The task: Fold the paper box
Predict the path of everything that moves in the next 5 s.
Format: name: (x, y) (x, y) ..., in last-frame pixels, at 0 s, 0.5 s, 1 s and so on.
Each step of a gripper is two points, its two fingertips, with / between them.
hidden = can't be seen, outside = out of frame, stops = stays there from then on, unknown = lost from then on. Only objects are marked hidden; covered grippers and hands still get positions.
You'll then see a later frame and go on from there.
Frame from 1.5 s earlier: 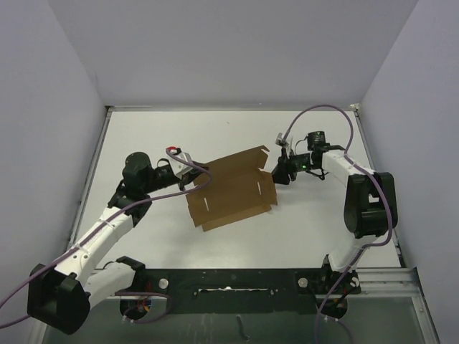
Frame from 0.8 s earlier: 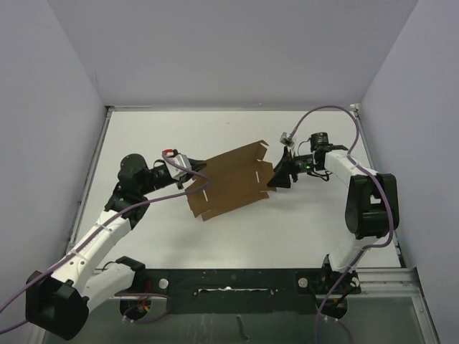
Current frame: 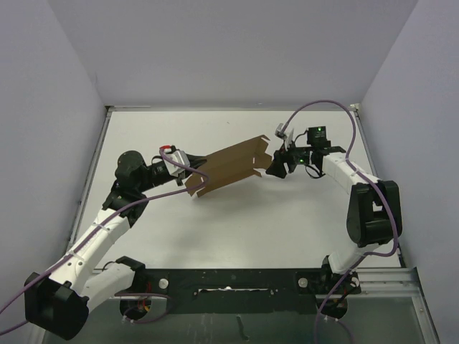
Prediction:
brown cardboard box: (229, 166) (230, 169) (230, 172) (231, 174) (231, 175) (232, 176) (231, 177) (230, 178) (229, 178) stops
robot's left gripper: (206, 158)/(206, 159) (207, 159)/(208, 160) (208, 159)/(208, 160) (209, 165)/(209, 166) stops
robot's right gripper: (266, 172)/(272, 162) (266, 164)/(268, 158) (266, 168)/(267, 167) (266, 174)/(267, 172) (268, 178)/(269, 173) (283, 166)/(285, 157) (266, 175)/(267, 170) (265, 181)/(265, 172) (261, 189)/(262, 179) (255, 186)/(257, 178) (253, 180)/(254, 176)

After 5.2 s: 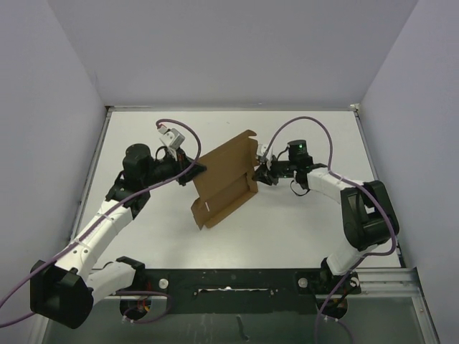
brown cardboard box: (225, 178) (232, 182) (235, 191) (236, 199) (236, 200) (237, 200) (237, 198) stops
robot's left gripper: (206, 166)/(206, 167) (201, 166)/(202, 166) (204, 175)/(204, 175) (202, 183)/(203, 183) stops
robot's right gripper: (252, 178)/(253, 174) (260, 173)/(261, 171) (266, 185)/(267, 184) (265, 193)/(266, 190) (265, 197)/(266, 194) (267, 194)/(268, 192) (267, 192)/(268, 189) (267, 195)/(269, 192) (267, 192)/(268, 191) stops

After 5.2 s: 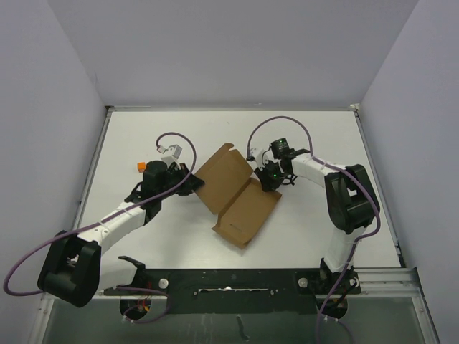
brown cardboard box: (236, 195) (235, 194) (239, 193) (244, 192) (246, 191) (244, 196) (242, 198) (242, 198) (242, 198) (244, 197) (247, 192)
robot's left gripper: (202, 182)/(203, 182) (202, 180)/(203, 180) (203, 180)/(204, 180) (215, 173)/(215, 173) (218, 165)/(221, 167) (194, 163)/(205, 168) (168, 164)/(181, 163) (182, 181)/(191, 179) (199, 213)/(208, 211) (202, 215)/(207, 213) (209, 210)/(211, 209)
robot's right gripper: (264, 190)/(266, 188) (266, 192)/(270, 187) (269, 191)/(270, 189) (274, 183)/(280, 173) (274, 177)/(280, 164) (277, 183)/(282, 171) (278, 182)/(283, 169) (277, 183)/(282, 172) (270, 193)/(278, 183) (274, 191)/(275, 190) (281, 173)/(282, 172)

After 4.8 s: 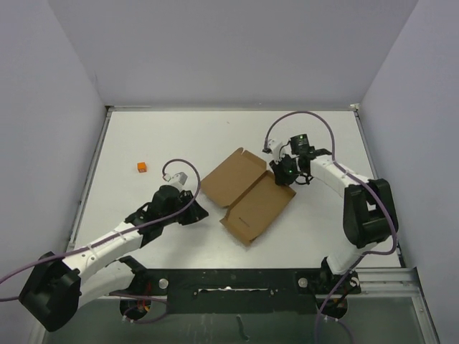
brown cardboard box: (247, 195) (248, 184) (249, 180) (248, 180) (246, 179) (245, 177) (247, 177) (247, 178) (247, 179) stops
robot's left gripper: (205, 214)/(207, 213) (218, 196)/(219, 196) (221, 201)/(222, 201) (228, 198)/(229, 198) (230, 194)/(231, 194) (236, 186)/(237, 186) (231, 197)/(232, 198) (239, 237)/(240, 238) (239, 229)/(240, 230) (241, 220)/(242, 220) (249, 219)/(250, 219)
robot's right gripper: (277, 182)/(278, 181) (281, 172)/(283, 171) (281, 172)/(282, 171) (279, 173)/(281, 171) (278, 173)/(279, 172) (276, 175)/(277, 174) (278, 174)/(280, 173) (278, 177)/(280, 176) stops

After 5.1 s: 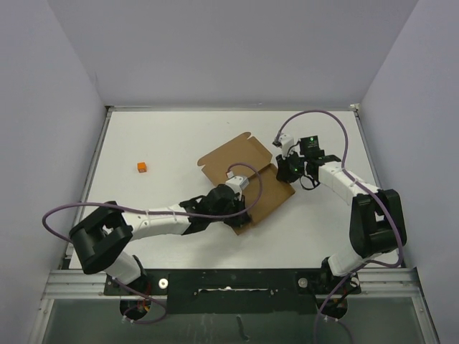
robot's left gripper: (249, 218)/(249, 219) (218, 211)/(228, 212) (218, 217)/(226, 215) (230, 206)/(231, 206) (228, 204)/(230, 203) (228, 197)/(235, 195) (227, 200)/(235, 196) (231, 198)/(234, 196) (227, 201)/(233, 198) (228, 200)/(232, 198) (227, 204)/(230, 202)
robot's right gripper: (278, 178)/(279, 177) (280, 178)/(282, 178) (280, 178)/(282, 177) (281, 177)/(282, 176) (275, 182)/(277, 181) (273, 185)/(275, 184) stops

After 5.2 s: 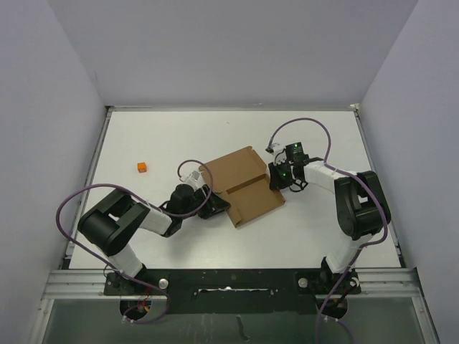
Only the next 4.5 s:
brown cardboard box: (242, 186) (242, 187) (240, 189) (239, 187) (241, 181) (243, 169) (243, 168) (241, 168) (244, 168) (246, 172)
robot's left gripper: (224, 208)/(229, 204) (225, 209)/(232, 205) (223, 211)/(226, 210) (220, 213)/(221, 213) (220, 208)/(223, 207) (224, 199)/(226, 198) (222, 196)/(227, 195) (219, 196)/(229, 195) (211, 198)/(224, 196) (199, 188)/(206, 181)
robot's right gripper: (271, 188)/(272, 187) (270, 188)/(271, 187) (269, 189)/(270, 188) (266, 190)/(268, 189) (269, 180)/(271, 179) (273, 173)/(275, 172) (273, 171)/(275, 170) (271, 172)/(273, 171) (277, 173)/(278, 172) (276, 176)/(278, 175)

